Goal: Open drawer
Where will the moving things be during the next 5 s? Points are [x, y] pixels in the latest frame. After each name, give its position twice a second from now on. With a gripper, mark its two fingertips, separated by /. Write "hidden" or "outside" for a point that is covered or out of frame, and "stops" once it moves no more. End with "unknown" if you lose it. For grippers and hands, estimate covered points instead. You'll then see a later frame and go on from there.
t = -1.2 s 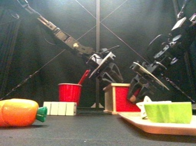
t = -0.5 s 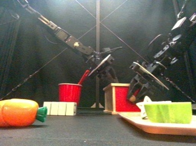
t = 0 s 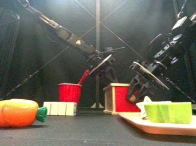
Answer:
right gripper: [128, 98]/[135, 103] [128, 98]/[135, 102] [130, 97]/[136, 101] [134, 98]/[137, 100] [133, 96]/[136, 99] [127, 80]/[142, 95] [125, 72]/[140, 87] [126, 65]/[142, 78] [124, 74]/[140, 85] [121, 87]/[138, 97] [123, 94]/[138, 101]

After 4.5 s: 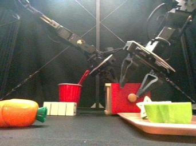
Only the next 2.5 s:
right gripper: [121, 87]/[138, 97] [123, 94]/[138, 101] [124, 99]/[138, 104] [127, 100]/[134, 103] stops

